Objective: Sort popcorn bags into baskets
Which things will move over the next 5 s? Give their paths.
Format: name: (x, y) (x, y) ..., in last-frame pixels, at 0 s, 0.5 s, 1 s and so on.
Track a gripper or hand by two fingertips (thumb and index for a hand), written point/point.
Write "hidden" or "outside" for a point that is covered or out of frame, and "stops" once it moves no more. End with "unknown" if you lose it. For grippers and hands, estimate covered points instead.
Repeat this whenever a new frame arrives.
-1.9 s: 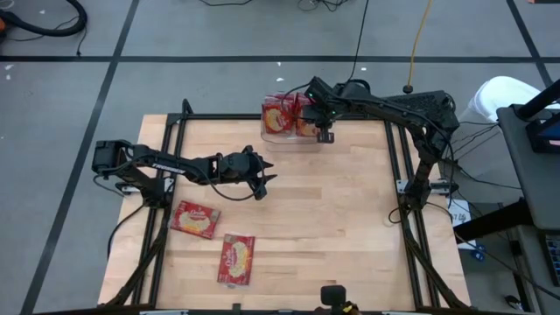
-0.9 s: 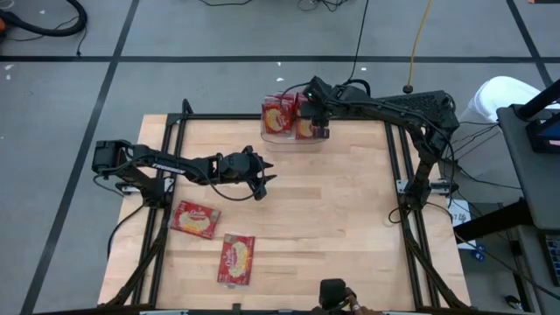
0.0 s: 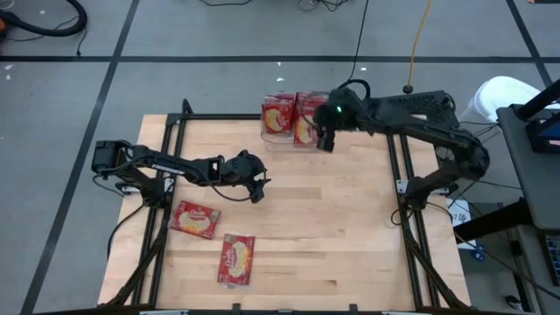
red popcorn bag: (195, 220) (195, 220) (195, 220) (195, 220) (196, 220) (197, 220) (207, 213) (219, 206) (240, 189) (264, 168) (269, 174)
robot's left gripper: (268, 171)/(271, 180) (235, 184)/(238, 193) (223, 209)/(221, 219) (220, 212)/(216, 222) (221, 205)/(217, 214) (213, 200)/(211, 209) (216, 204)/(213, 212) (217, 212)/(217, 212) (240, 172)/(240, 172) (262, 161)/(262, 161) (267, 170)/(267, 170)
robot's right gripper: (311, 126)/(314, 114) (310, 172)/(311, 160) (305, 205)/(303, 192) (306, 219)/(303, 207) (307, 221)/(305, 208) (307, 220)/(305, 208) (307, 222)/(305, 210) (306, 221)/(304, 209) (296, 194)/(299, 183) (288, 184)/(292, 173) (292, 193)/(296, 182)

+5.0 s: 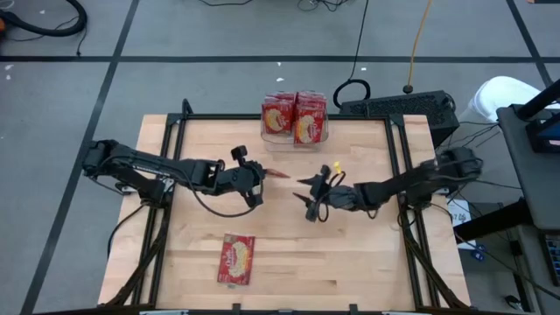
red popcorn bag: (269, 174) (277, 183) (278, 185) (280, 184) (287, 176) (296, 161) (306, 155) (317, 155) (314, 158) (312, 153) (304, 140)
robot's left gripper: (267, 170)/(267, 170) (273, 174)/(273, 174) (274, 175)/(274, 175) (274, 175)/(275, 176) (266, 161)/(269, 166) (265, 158)/(269, 165) (271, 152)/(275, 161) (276, 146)/(280, 164) (287, 149)/(290, 167) (289, 156)/(289, 157) (281, 140)/(281, 142)
robot's right gripper: (292, 193)/(296, 182) (303, 178)/(308, 167) (282, 186)/(287, 172) (281, 185)/(283, 177) (289, 178)/(290, 177) (305, 160)/(305, 159) (316, 157)/(316, 156) (328, 158)/(328, 157) (322, 159)/(322, 158) (321, 156)/(321, 155) (314, 152)/(316, 144)

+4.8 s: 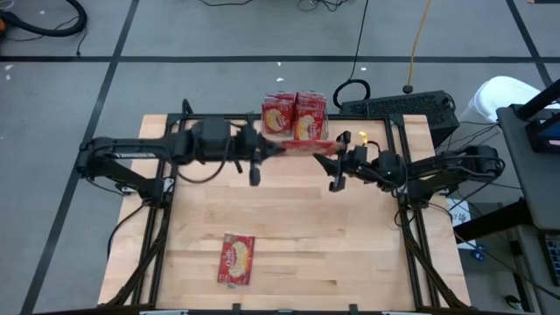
red popcorn bag: (310, 148) (291, 125) (278, 109) (279, 112) (279, 114) (279, 116) (279, 119) stops
hand on the left: outside outside outside outside outside (252, 312)/(248, 299) (253, 310)/(251, 295) (254, 308)/(257, 290) outside outside outside
robot's left gripper: (287, 150)/(287, 151) (267, 113)/(267, 114) (268, 109)/(269, 110) (270, 117)/(270, 119) (271, 117)/(271, 118) (270, 119)/(269, 121) (270, 118)/(270, 121) (278, 105)/(278, 114) (284, 113)/(285, 121) (271, 123)/(272, 127) (264, 145)/(266, 148)
robot's right gripper: (315, 153)/(316, 146) (317, 156)/(319, 147) (316, 159)/(319, 151) (315, 162)/(317, 154) (315, 163)/(317, 155) (315, 163)/(317, 155) (315, 163)/(317, 155) (314, 163)/(317, 155) (315, 157)/(319, 150) (297, 131)/(299, 128) (292, 123)/(292, 123)

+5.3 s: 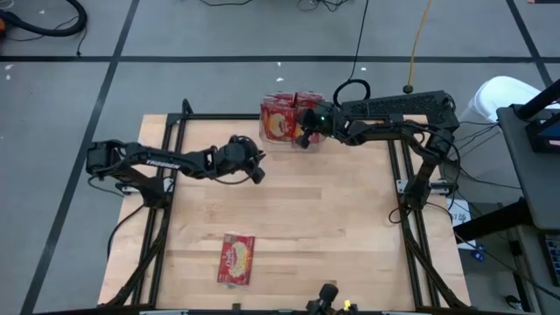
red popcorn bag: (236, 260) (236, 260) (236, 260) (236, 260) (236, 260) (236, 260) (236, 260) (240, 263) (257, 255) (268, 244) (276, 232)
robot's left gripper: (263, 151)/(265, 154) (264, 153)/(266, 156) (265, 152)/(267, 155) (266, 154)/(268, 157) (263, 159)/(265, 162) (255, 199)/(257, 206) (239, 230)/(239, 244) (234, 238)/(236, 251) (253, 242)/(253, 242) (276, 222)/(276, 222) (279, 216)/(279, 217)
robot's right gripper: (295, 120)/(295, 120) (293, 116)/(293, 116) (292, 114)/(292, 114) (291, 113)/(291, 113) (293, 122)/(293, 122) (302, 180)/(302, 180) (304, 214)/(304, 214) (309, 227)/(309, 227) (306, 221)/(306, 221) (294, 226)/(295, 222) (286, 227)/(288, 217)

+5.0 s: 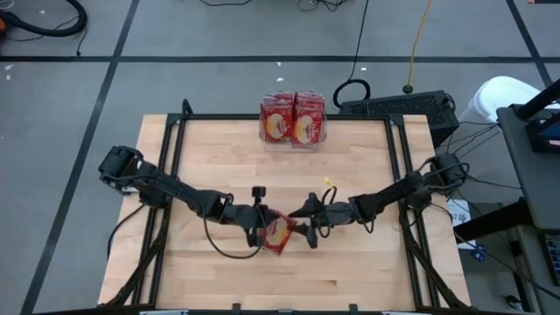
red popcorn bag: (276, 232) (275, 233) (278, 234) (281, 231) (286, 222) (294, 203) (306, 178) (317, 166) (325, 165) (319, 172) (321, 176)
robot's left gripper: (279, 216)/(279, 217) (280, 217)/(280, 218) (280, 221)/(280, 221) (283, 221)/(283, 221) (283, 208)/(284, 215) (270, 193)/(274, 204) (265, 191)/(269, 200) (287, 190)/(291, 199) (302, 179)/(304, 189) (311, 183)/(312, 193) (313, 185)/(313, 187)
robot's right gripper: (286, 227)/(288, 217) (287, 218)/(287, 215) (288, 221)/(289, 214) (290, 228)/(290, 217) (289, 221)/(289, 221) (299, 199)/(299, 198) (320, 176)/(320, 175) (336, 164)/(336, 162) (340, 167)/(340, 166) (335, 169)/(334, 168) (330, 172)/(329, 166)

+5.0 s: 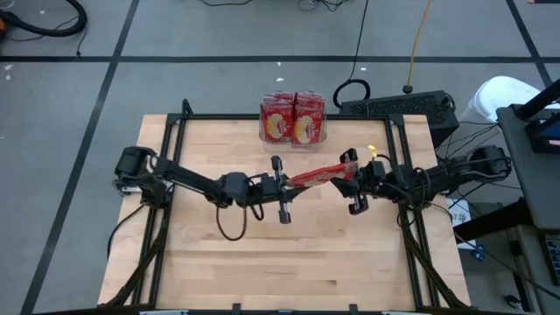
red popcorn bag: (321, 176) (303, 175) (287, 184) (283, 191) (284, 193) (287, 195) (300, 194) (316, 190) (321, 181) stops
robot's left gripper: (313, 185)/(313, 187) (283, 178)/(283, 178) (272, 186)/(273, 187) (269, 192)/(269, 193) (270, 194)/(270, 195) (275, 193)/(276, 194) (284, 186)/(285, 195) (282, 176)/(285, 191) (295, 176)/(298, 192) (310, 180)/(310, 193) (308, 182)/(308, 184)
robot's right gripper: (330, 172)/(329, 166) (320, 185)/(320, 174) (307, 189)/(309, 178) (294, 198)/(296, 186) (292, 200)/(293, 187) (290, 198)/(290, 192) (304, 193)/(305, 191) (316, 189)/(316, 188) (322, 183)/(322, 182) (322, 183)/(322, 182) (321, 181)/(322, 177)

